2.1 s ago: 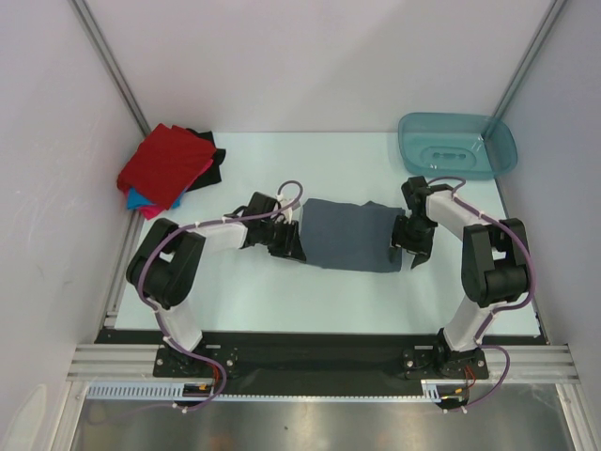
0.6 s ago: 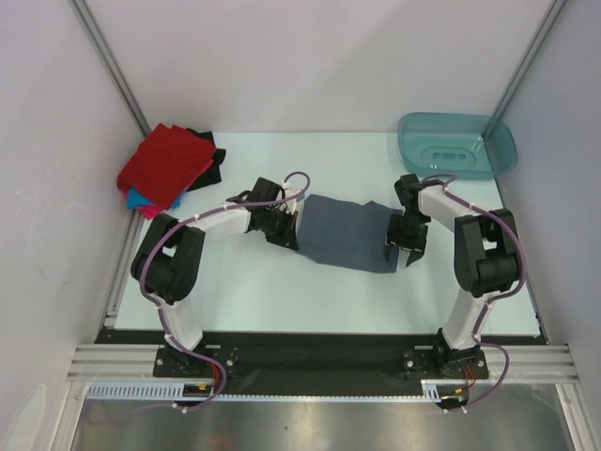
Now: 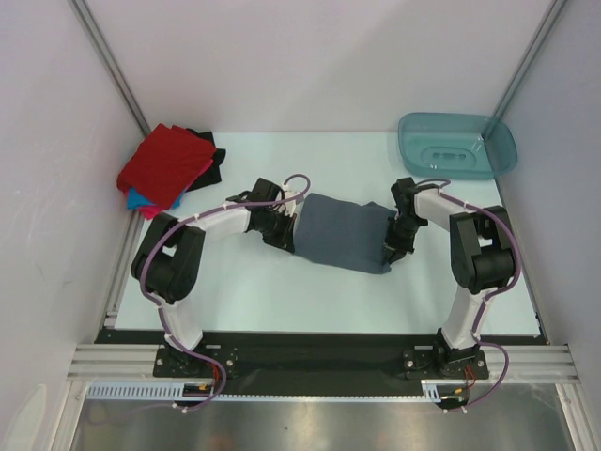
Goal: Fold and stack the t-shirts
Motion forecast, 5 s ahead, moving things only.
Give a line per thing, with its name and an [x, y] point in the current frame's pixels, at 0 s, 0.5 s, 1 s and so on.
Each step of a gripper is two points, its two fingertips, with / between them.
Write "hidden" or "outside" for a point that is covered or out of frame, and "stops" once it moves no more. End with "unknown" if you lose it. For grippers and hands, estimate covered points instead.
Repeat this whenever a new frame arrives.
grey-blue t-shirt: [343, 233] [343, 233] [350, 235] [354, 235] [357, 236] stops
robot's left gripper: [293, 250]/[293, 250] [292, 252]/[292, 252] [296, 253]/[296, 254] [286, 249]/[297, 252] [306, 199]/[320, 199] [306, 202]/[320, 197] [303, 207]/[318, 201] [297, 209]/[318, 201] [291, 171]/[320, 171] [281, 182]/[316, 183] [284, 197]/[320, 195]
robot's right gripper: [385, 264]/[386, 264] [390, 263]/[390, 263] [404, 262]/[404, 262] [401, 236]/[431, 246] [397, 222]/[425, 234] [398, 211]/[424, 225] [395, 210]/[421, 224] [405, 205]/[432, 219] [383, 196]/[417, 201] [367, 196]/[402, 200] [358, 205]/[393, 211]

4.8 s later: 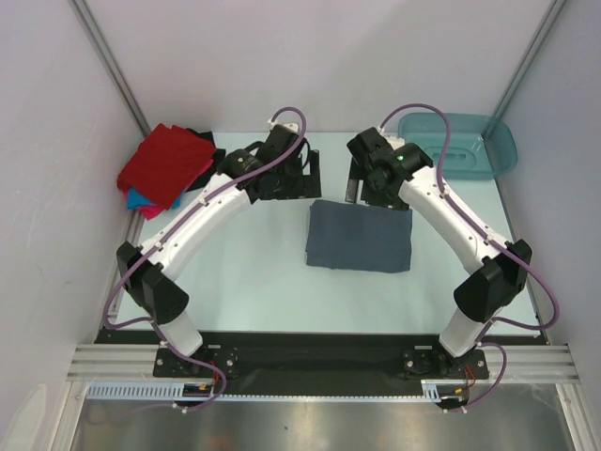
grey-blue t-shirt: [360, 236] [360, 236] [360, 236] [360, 236] [360, 236] [360, 236] [360, 236] [360, 236] [371, 242] [342, 198] [236, 106]
robot's left gripper: [283, 194]/[318, 192] [287, 191]/[324, 189] [300, 182]/[336, 184] [309, 180]/[343, 182] [282, 221]/[310, 218] [304, 219]/[328, 215] [305, 228]/[327, 223] [321, 226]/[338, 220] [342, 239]/[344, 239] [332, 194]/[332, 194] [230, 90]/[230, 90]
robot's right gripper: [358, 200]/[393, 206] [355, 201]/[391, 207] [351, 201]/[386, 207] [366, 200]/[400, 207] [406, 188]/[439, 201] [404, 189]/[437, 201] [406, 189]/[439, 202] [407, 192]/[441, 205] [407, 193]/[440, 208] [404, 194]/[437, 209] [397, 186]/[429, 199]

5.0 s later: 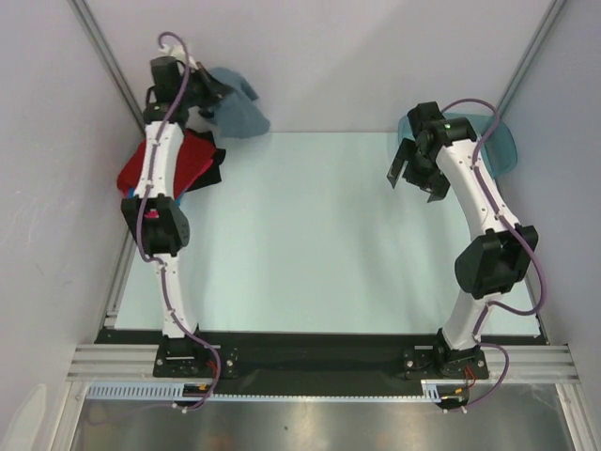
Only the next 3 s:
grey-blue t-shirt: [235, 105] [190, 130] [174, 138] [163, 147] [160, 159] stops
robot's left gripper: [230, 90]/[230, 90] [167, 109]/[167, 109] [127, 87]/[127, 87] [144, 149]/[148, 144] [129, 165]/[150, 141] [139, 141]/[167, 120] [187, 178]/[214, 161]
robot's right gripper: [397, 186]/[429, 199] [389, 186]/[420, 198] [382, 190]/[413, 202] [377, 193]/[408, 205] [374, 212]/[404, 222] [369, 210]/[400, 219] [356, 212]/[387, 220]

